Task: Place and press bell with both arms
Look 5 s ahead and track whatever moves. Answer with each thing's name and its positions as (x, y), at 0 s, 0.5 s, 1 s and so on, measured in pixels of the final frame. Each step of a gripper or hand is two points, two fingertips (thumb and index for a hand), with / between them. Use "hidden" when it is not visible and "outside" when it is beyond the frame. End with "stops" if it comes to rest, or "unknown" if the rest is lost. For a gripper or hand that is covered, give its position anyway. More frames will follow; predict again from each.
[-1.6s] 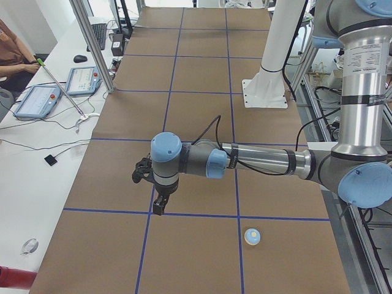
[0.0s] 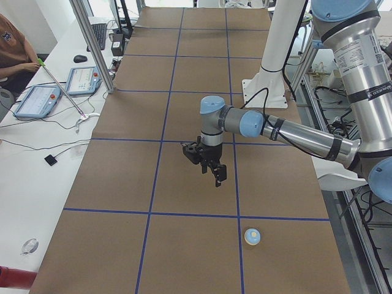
robot's left gripper: (217, 186)/(205, 174) (234, 196)/(217, 190) (253, 205)/(233, 204) (261, 214)/(240, 217) (257, 219)/(237, 222) (259, 223)/(239, 227) (262, 229)/(242, 233) (262, 230)/(242, 235) (260, 232)/(240, 237) stops

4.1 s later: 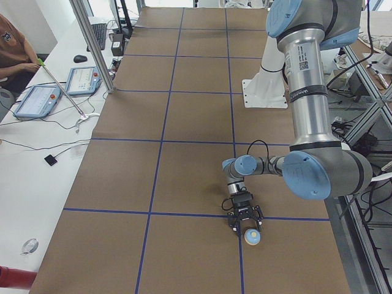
blue bell with cream button: (252, 236) (252, 236) (253, 238) (252, 239) (236, 235) (221, 231) (181, 204) (146, 172) (152, 139) (157, 105) (167, 85)
robot's left gripper: (259, 232)/(240, 236) (259, 234)/(239, 238) (260, 235)/(241, 239) (262, 241)/(248, 243) (267, 243)/(252, 245) (232, 235)/(217, 234) (180, 207)/(169, 203) (142, 175)/(135, 167) (132, 132)/(130, 125) (148, 104)/(150, 96) (167, 88)/(171, 81)

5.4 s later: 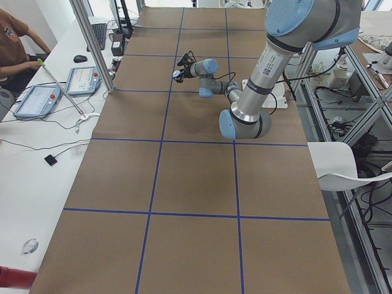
blue bell with cream button: (178, 75) (180, 76) (181, 79) (183, 81) (184, 81) stops
human hand on the right: outside outside outside outside outside (70, 34)/(75, 32) (88, 31)/(93, 30) (97, 30)/(102, 29) outside outside outside
robot's left gripper: (175, 78)/(179, 71) (177, 78)/(182, 72) (178, 82)/(183, 76) (180, 83)/(185, 77) (180, 83)/(185, 78) (180, 84)/(186, 78) (180, 84)/(188, 75) (179, 77)/(187, 68) (168, 83)/(176, 74) (149, 105)/(158, 94) (139, 127)/(148, 115)
robot's right gripper: (194, 7)/(193, 3) (194, 7)/(193, 3) (194, 7)/(193, 3) (194, 7)/(193, 3) (194, 7)/(193, 3) (195, 8)/(194, 3) (195, 8)/(194, 3) (194, 7)/(192, 3) (188, 10)/(186, 6) (180, 23)/(180, 19) (178, 40)/(180, 35)

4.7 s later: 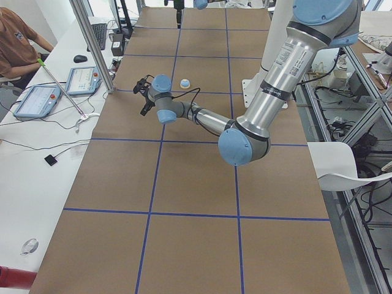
robot's left gripper: (144, 113)/(153, 102) (140, 136)/(149, 123) (146, 156)/(156, 143) (148, 162)/(158, 149) (148, 163)/(158, 150) (148, 163)/(158, 150) (148, 163)/(158, 150) (148, 163)/(158, 150) (148, 163)/(158, 150) (148, 163)/(158, 150) (144, 168)/(155, 155)
robot's right gripper: (179, 29)/(179, 24) (179, 46)/(181, 41) (182, 58)/(184, 52) (181, 70)/(183, 63) (181, 74)/(183, 69) (183, 75)/(183, 75) (183, 77)/(183, 77) (184, 79)/(184, 79) (182, 78)/(182, 78) (179, 70)/(179, 70) (181, 54)/(183, 49)

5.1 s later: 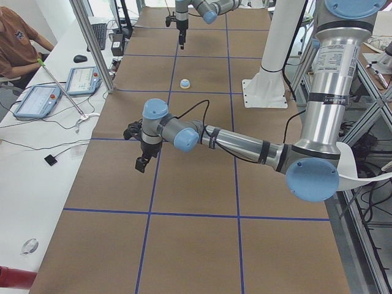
robot's left gripper: (142, 171)/(154, 157) (137, 191)/(151, 175) (137, 204)/(150, 186) (147, 223)/(159, 204) (153, 218)/(163, 198) (164, 216)/(172, 195) (166, 217)/(174, 196) (169, 219)/(177, 198) stops
robot's right gripper: (182, 49)/(183, 43) (189, 30)/(188, 23) (192, 16)/(190, 10) (193, 10)/(193, 4) (198, 8)/(197, 3) (200, 6)/(200, 1) stops

